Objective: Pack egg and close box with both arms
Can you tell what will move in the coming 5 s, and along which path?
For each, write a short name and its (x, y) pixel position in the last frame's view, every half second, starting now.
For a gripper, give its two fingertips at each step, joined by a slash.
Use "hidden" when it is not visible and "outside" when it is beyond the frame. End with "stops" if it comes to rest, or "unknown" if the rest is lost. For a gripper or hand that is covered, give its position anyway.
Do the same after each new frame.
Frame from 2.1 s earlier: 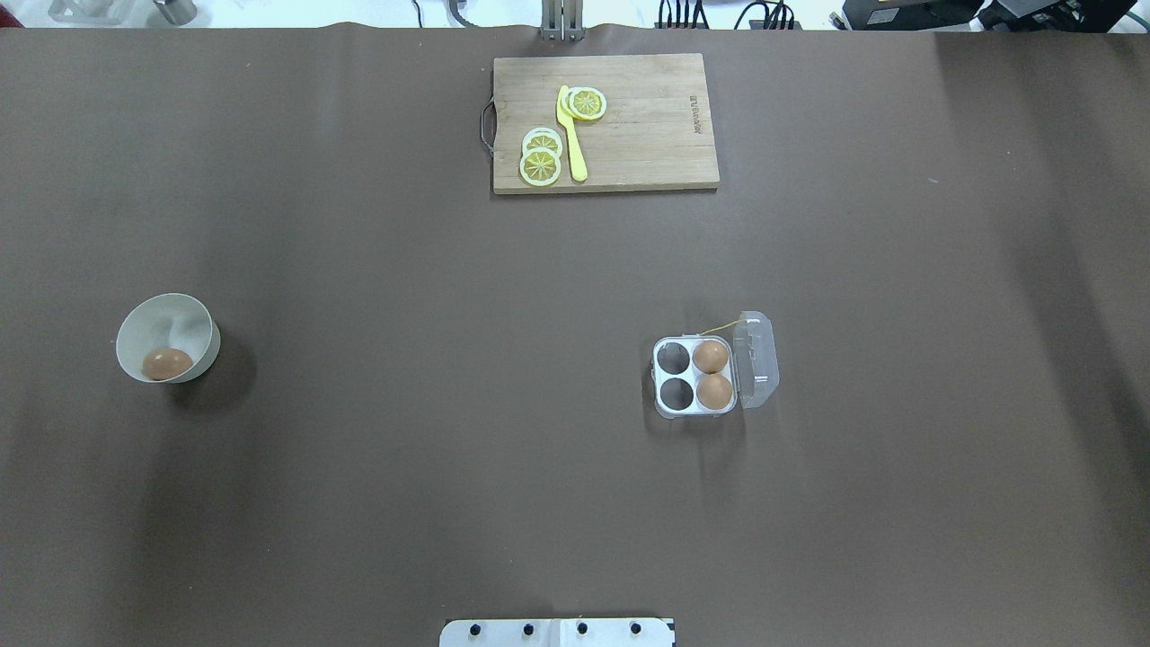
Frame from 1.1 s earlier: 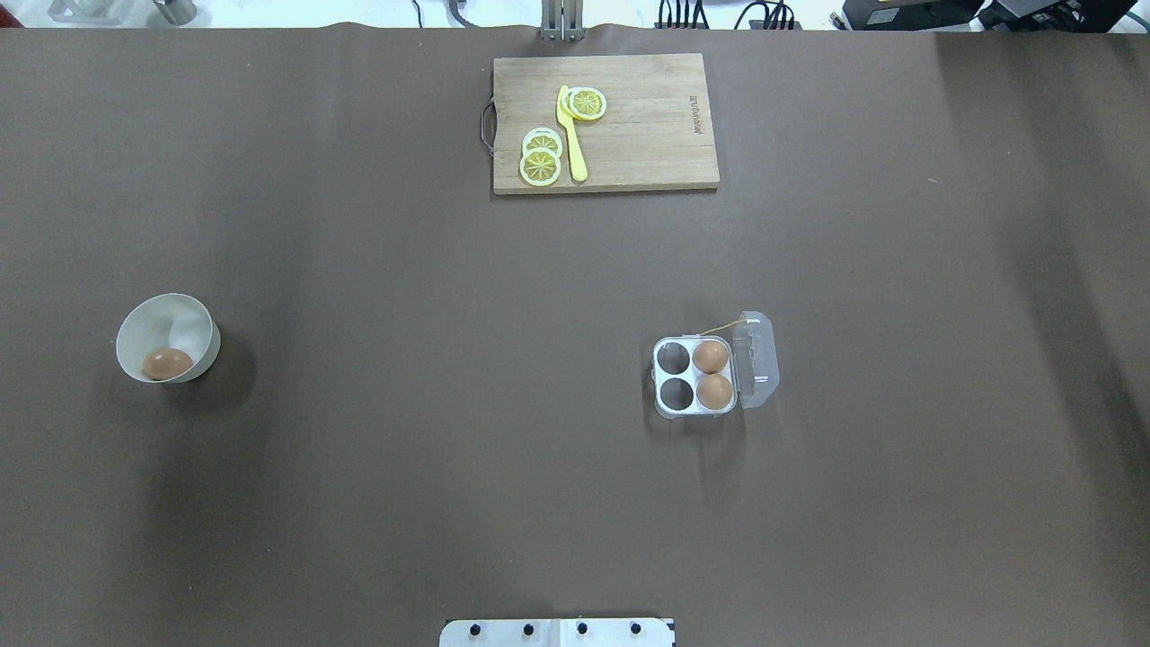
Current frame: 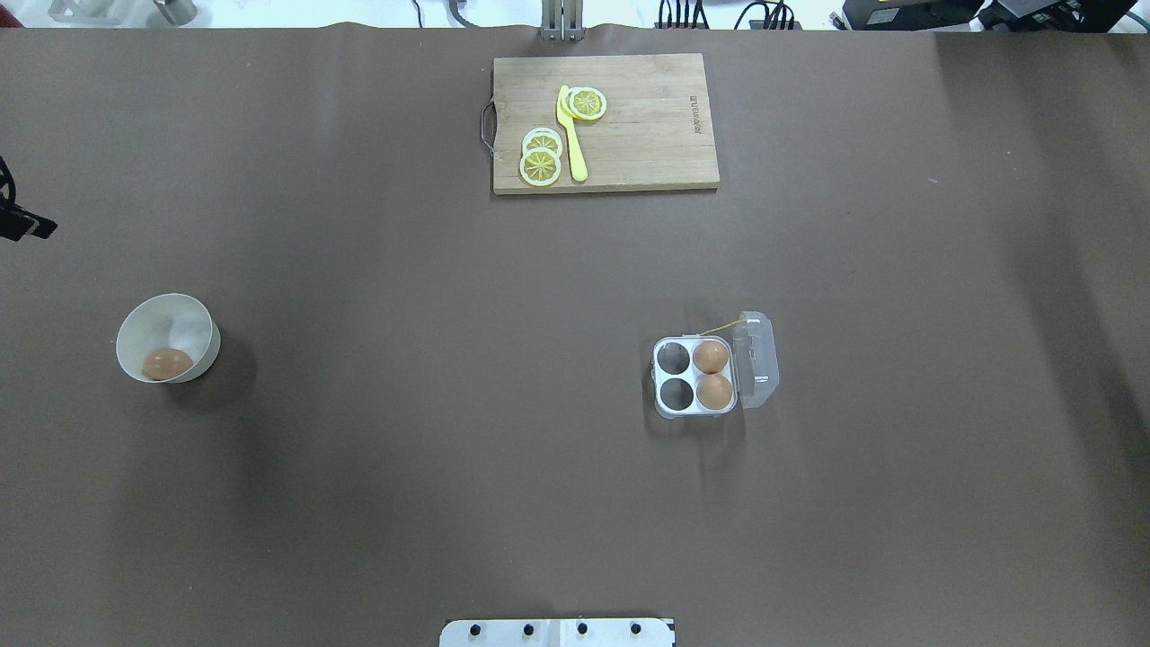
robot's left gripper: (5, 186)/(49, 229) (37, 195)/(79, 239) (87, 219)/(123, 267) (132, 257)/(161, 307) (149, 284)/(173, 330) (150, 293)/(171, 335) (141, 303)/(160, 347) (144, 317)/(161, 362) (154, 326)/(170, 371) stops

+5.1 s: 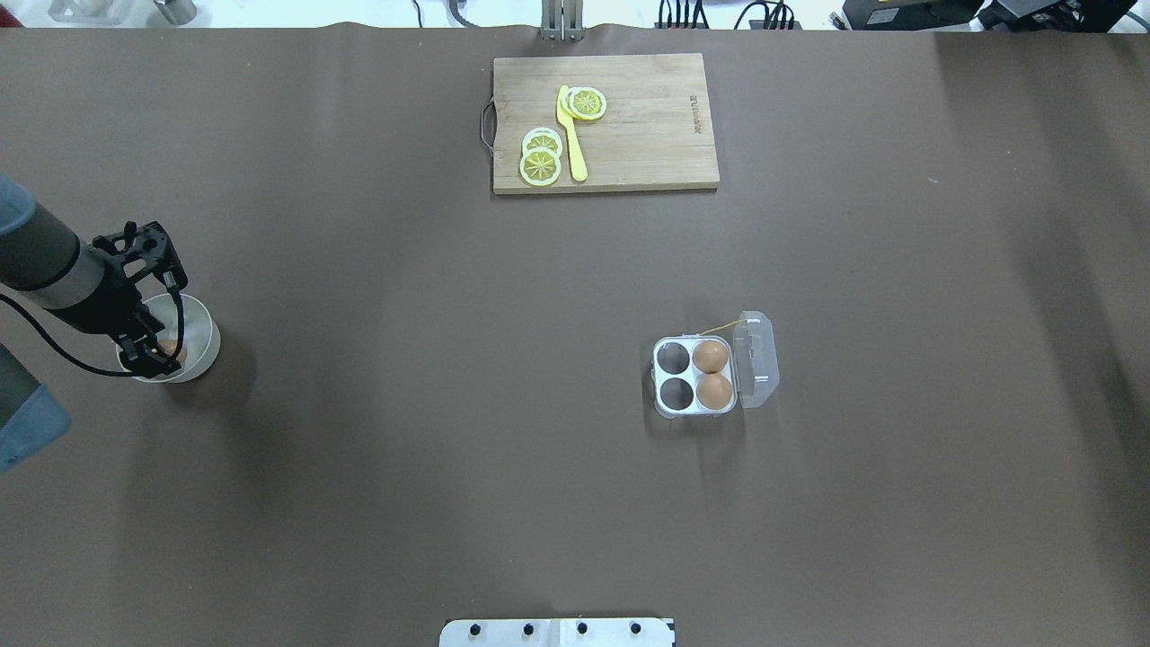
brown egg: (160, 352) (161, 353) (161, 351) (176, 352) (227, 319) (278, 300) (414, 302) (557, 328) (609, 348) (649, 369) (684, 386)
robot's left gripper: (160, 332)/(174, 369) (156, 335)/(170, 370) (164, 343)/(175, 368) (177, 345)/(187, 370) (228, 307)/(242, 330) (323, 284)/(344, 301) (436, 297)/(461, 311) (546, 316)/(574, 329) (634, 336)/(666, 347) (667, 373)/(699, 386) (676, 374)/(708, 388)

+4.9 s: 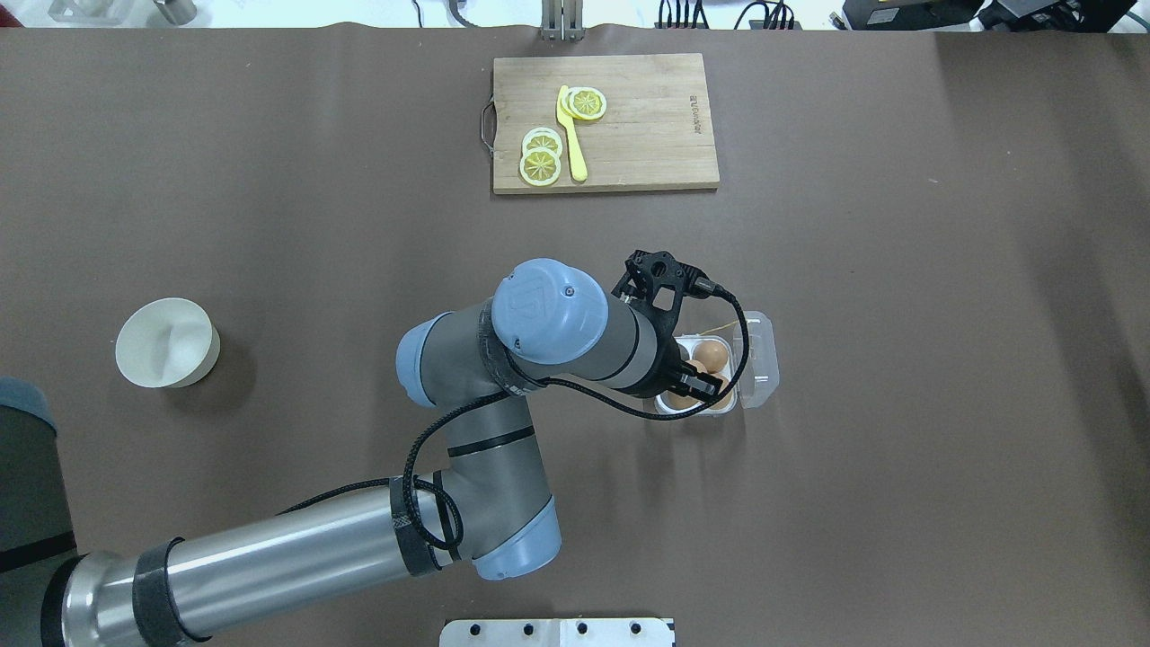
brown egg: (683, 386) (687, 377) (685, 369) (681, 364) (677, 359) stops
robot's left gripper: (675, 376)/(707, 390) (684, 365)/(716, 379) (679, 358)/(710, 371) (671, 355)/(701, 369) (670, 352)/(702, 365) (654, 340)/(713, 366) (601, 304)/(659, 325) (468, 215)/(517, 232) (314, 154)/(356, 170) (145, 144)/(183, 165) outside/(27, 181)

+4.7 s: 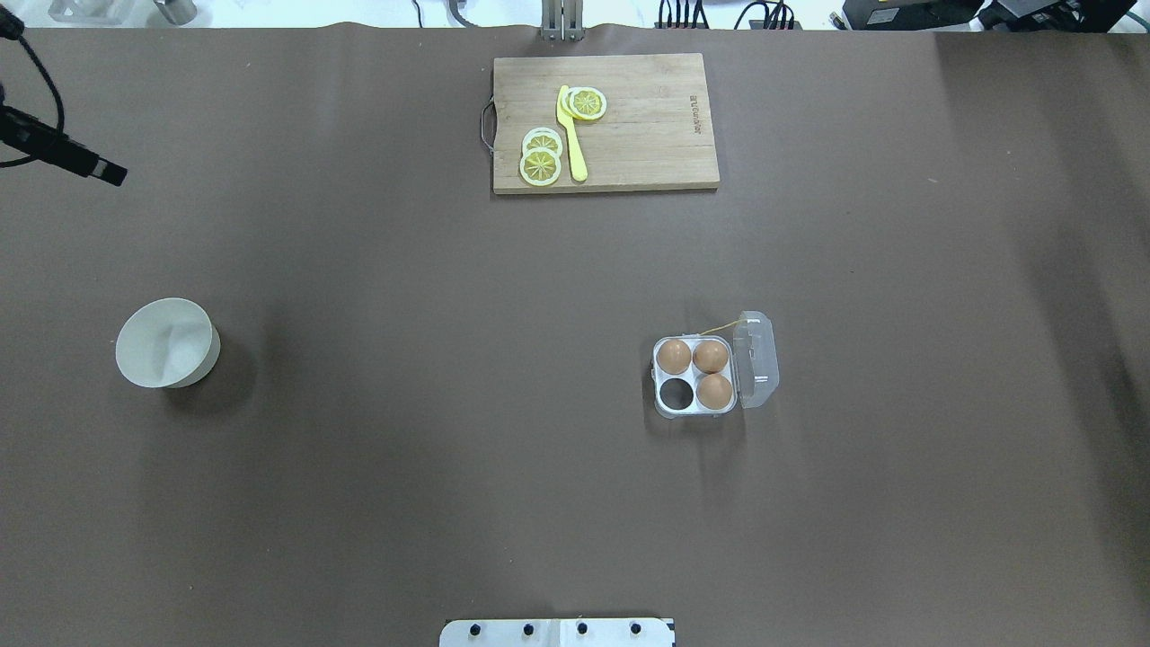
robot's left gripper: (93, 153)/(132, 175) outside outside outside outside outside outside outside outside stops
robot's right gripper: outside (1143, 258)/outside (1088, 261)/(1109, 269) (980, 254)/(989, 257) (864, 260)/(866, 261) (804, 289)/(804, 289) (762, 321)/(763, 322) (745, 340)/(745, 340) (724, 322)/(727, 322) (769, 264)/(787, 267) (871, 212)/(924, 222)

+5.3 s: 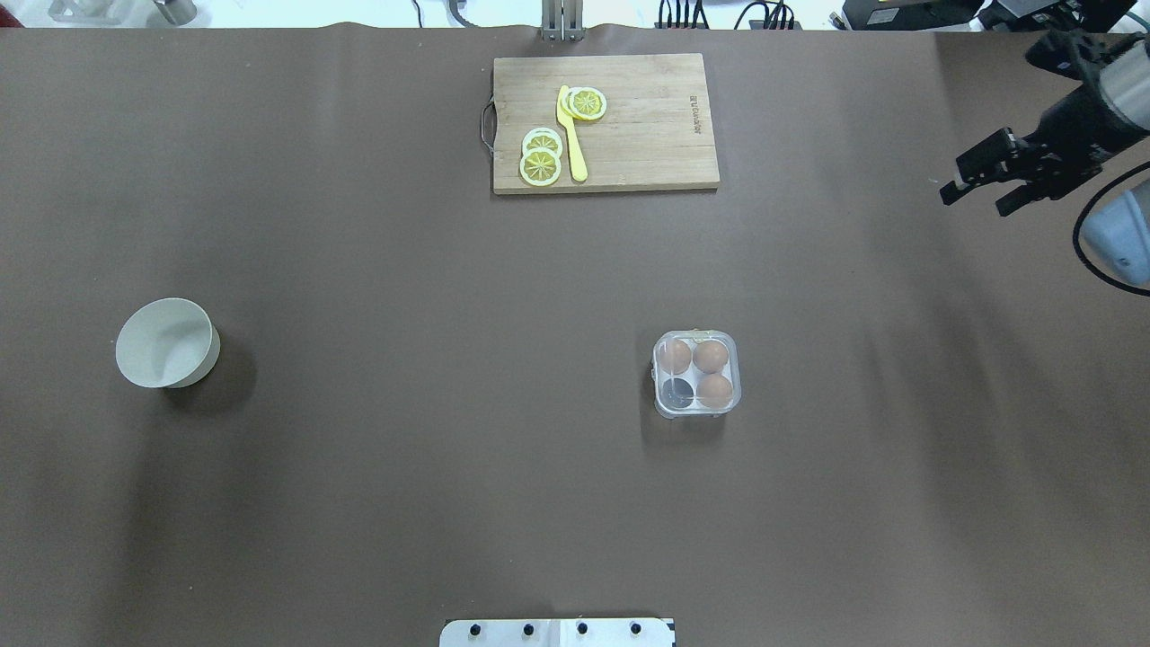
robot's right gripper: (989, 198)/(1041, 208) (1109, 212)/outside outside outside outside outside outside outside outside outside outside

